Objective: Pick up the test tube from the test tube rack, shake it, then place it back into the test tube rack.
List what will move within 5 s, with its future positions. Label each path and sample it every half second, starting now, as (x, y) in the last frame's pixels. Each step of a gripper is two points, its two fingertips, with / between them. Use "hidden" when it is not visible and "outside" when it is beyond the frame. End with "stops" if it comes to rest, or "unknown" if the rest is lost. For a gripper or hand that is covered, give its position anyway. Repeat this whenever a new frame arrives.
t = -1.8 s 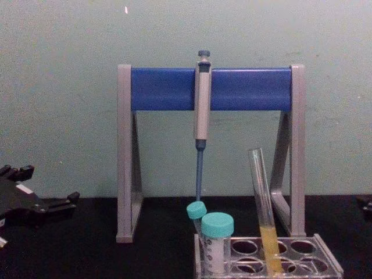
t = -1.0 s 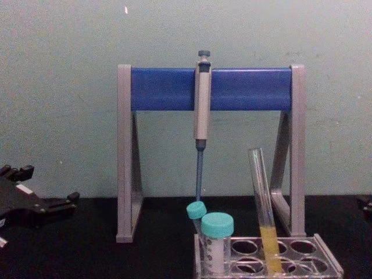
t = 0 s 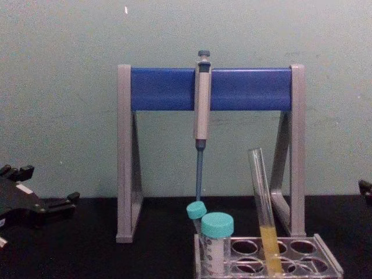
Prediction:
glass test tube with yellow liquid: (265, 214) (265, 214) (265, 214) (265, 214) (265, 214) (265, 214) (265, 214) (268, 213) (270, 212) (271, 212) (272, 194)
robot's right gripper: (362, 183)/outside (325, 161)/(365, 135) (277, 167)/(312, 142) (250, 180)/(284, 159) (244, 191)/(277, 172) (244, 192)/(276, 173) (245, 192)/(275, 174) (252, 187)/(268, 178) (257, 184)/(265, 180) (257, 184)/(265, 180) (259, 167)/(267, 163)

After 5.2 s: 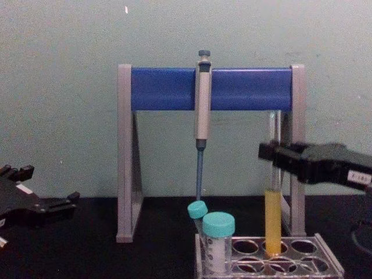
glass test tube with yellow liquid: (273, 183) (289, 135) (286, 134) (292, 139) (326, 144) (317, 145) (292, 145) (285, 138) (289, 127) (285, 129) (299, 141)
robot's right gripper: (263, 148)/(271, 145) (284, 100)/(293, 97) (279, 99)/(288, 96) (279, 108)/(286, 105) (324, 114)/(331, 110) (304, 90)/(312, 87) (268, 96)/(275, 94) (304, 108)/(310, 105) (298, 89)/(306, 87) (269, 86)/(276, 84) (295, 103)/(301, 100)

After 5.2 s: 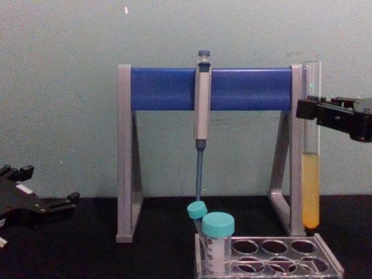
glass test tube with yellow liquid: (312, 145) (295, 144) (286, 156) (280, 171) (276, 182) (275, 193) (271, 203) (269, 210) (269, 213) stops
robot's right gripper: (300, 106)/(306, 102) (285, 103)/(292, 100) (276, 118)/(283, 115) (270, 134)/(277, 130) (267, 145)/(273, 142) (265, 156)/(271, 152) (261, 170)/(267, 165) (258, 182)/(264, 177) (257, 187)/(264, 182) stops

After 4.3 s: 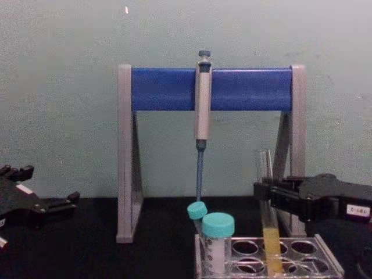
robot's right gripper: (257, 189)/(263, 184) (257, 190)/(264, 184) (254, 192)/(265, 184) (248, 197)/(270, 179) (247, 194)/(273, 172) (296, 135)/(332, 121) (335, 182)/outside (336, 200)/outside stops

